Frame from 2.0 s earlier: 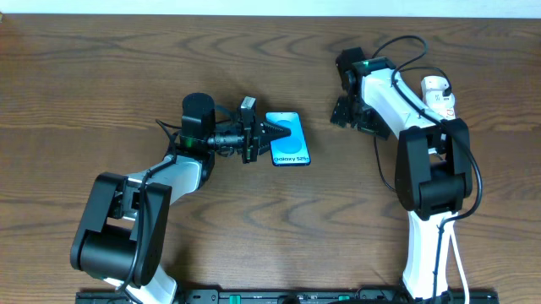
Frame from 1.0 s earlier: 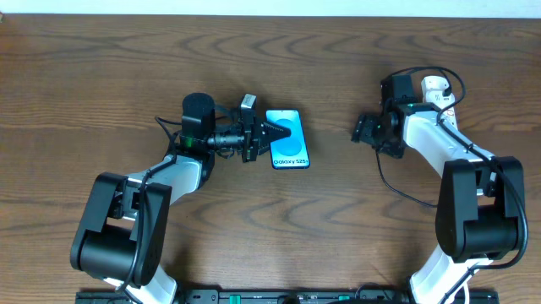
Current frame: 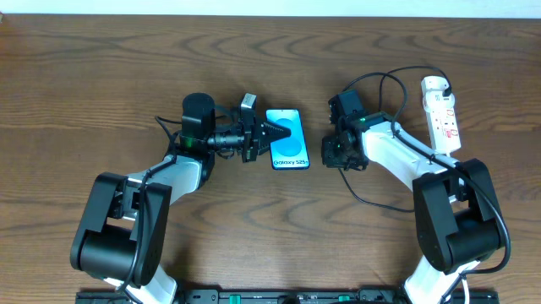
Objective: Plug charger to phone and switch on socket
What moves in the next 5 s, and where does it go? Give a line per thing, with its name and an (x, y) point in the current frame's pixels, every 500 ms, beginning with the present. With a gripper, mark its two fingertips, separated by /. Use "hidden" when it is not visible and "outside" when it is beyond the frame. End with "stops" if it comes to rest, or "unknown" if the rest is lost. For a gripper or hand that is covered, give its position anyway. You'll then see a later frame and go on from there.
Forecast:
Galaxy phone with blue screen: (287, 139) (287, 139) (287, 139) (287, 139) (286, 136) (284, 131) (284, 119) (288, 117) (294, 116) stops
black charger cable: (389, 154) (386, 151) (385, 151) (385, 152) (387, 151) (389, 151) (384, 163) (379, 166) (374, 167) stops
robot's left gripper: (290, 134)/(290, 133) (290, 134)/(290, 133) (290, 134)/(290, 133) (290, 134)/(290, 133) (290, 134)/(290, 133) (285, 124)/(285, 124) (287, 113)/(287, 112) (300, 107)/(300, 106) (300, 106)/(300, 105) (297, 109)/(298, 109) (297, 110)/(298, 109)
robot's right gripper: (330, 160)/(340, 160) (332, 109)/(352, 112) (332, 129)/(344, 132) (334, 131)/(340, 132) (336, 132)/(336, 132) (354, 126)/(354, 126) (340, 181)/(340, 181) (305, 200)/(305, 200) (306, 196)/(306, 196) stops

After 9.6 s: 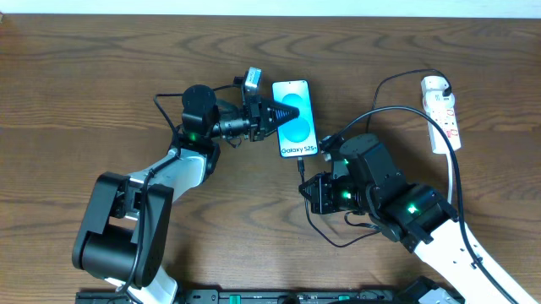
Galaxy phone with blue screen: (295, 119) (294, 119) (292, 115) (288, 106) (287, 95) (293, 108) (289, 91) (287, 84) (289, 86) (293, 90) (307, 94)
black charger cable: (369, 166) (369, 166) (368, 164) (366, 160) (365, 155) (371, 161) (372, 155) (372, 152) (371, 152) (371, 154) (378, 157)
robot's left gripper: (298, 113)/(298, 112) (298, 114)/(298, 113) (297, 113)/(297, 113) (293, 102)/(294, 102) (294, 104)/(294, 103) (302, 120)/(302, 120) (300, 98)/(301, 99) (299, 95)/(299, 95) (301, 101)/(302, 101) (303, 99)/(303, 99) (314, 105)/(314, 105)
robot's right gripper: (302, 189)/(302, 189) (302, 186)/(302, 186) (302, 173)/(302, 173) (293, 160)/(293, 160) (292, 149)/(292, 149) (304, 149)/(313, 148) (337, 166)/(368, 159) (309, 162)/(333, 155) (306, 145)/(313, 142) (304, 141)/(305, 140) (321, 152)/(362, 137)

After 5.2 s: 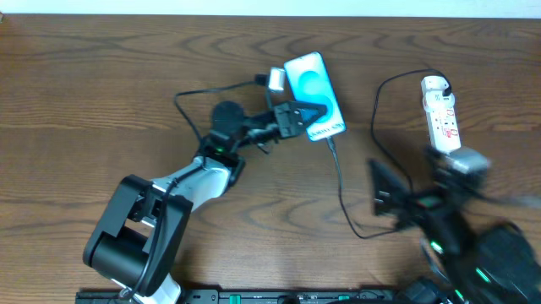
Galaxy phone with blue screen: (314, 96) (336, 108) (317, 113) (316, 117) (310, 123) (310, 128) (315, 132) stops
robot's left gripper: (327, 109)/(328, 109) (342, 121)/(343, 120) (323, 125)/(324, 125) (321, 131)/(322, 131) (315, 138)/(316, 137) (314, 147)/(322, 145) (314, 148)/(325, 146) (311, 145)/(323, 143) (303, 140)/(316, 138) (258, 124)/(286, 117) (213, 88)/(250, 84)
robot's right gripper: (377, 159)/(428, 148) (438, 168)/(494, 173) (416, 154)/(473, 160) (401, 138)/(457, 145) (399, 118)/(455, 128) (390, 128)/(446, 134) (388, 132)/(444, 138) (388, 135)/(444, 140) (387, 137)/(443, 142) (387, 143)/(443, 147) (386, 144)/(442, 148)

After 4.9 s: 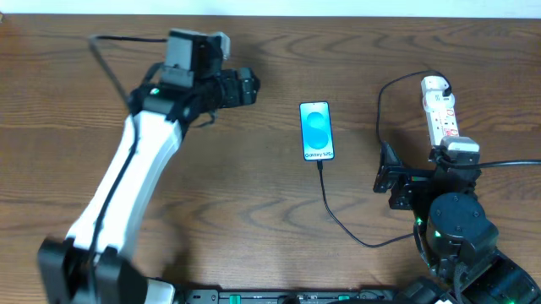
robot's left gripper: (224, 88)/(259, 84) (167, 109)/(211, 103) (104, 148)/(161, 138) (100, 152)/(158, 141) (73, 174)/(135, 157) (12, 251)/(74, 217) outside/(67, 275) outside outside outside outside/(75, 293)
robot's right gripper: (386, 144)/(442, 148) (385, 144)/(440, 148) (354, 134)/(404, 139) (326, 135)/(373, 136) (319, 141)/(365, 140) (317, 141)/(361, 141) stops

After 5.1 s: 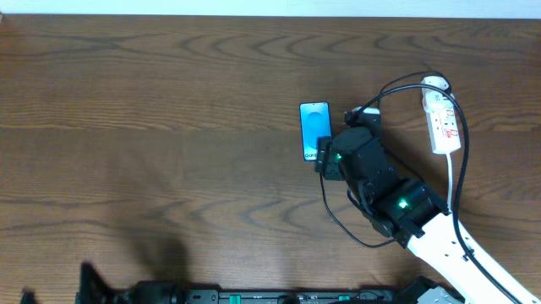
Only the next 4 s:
robot's left gripper: (28, 299)/(84, 269) (109, 194)/(156, 182) (131, 179)/(173, 170) (139, 182)/(179, 173) stops
robot's right gripper: (319, 140)/(358, 142) (379, 139)/(379, 139) (413, 146)/(413, 146) (417, 152)/(418, 152) (418, 154)/(418, 154) (454, 125)/(454, 125) (474, 111)/(474, 111) (463, 110)/(463, 110) (454, 114)/(454, 114)

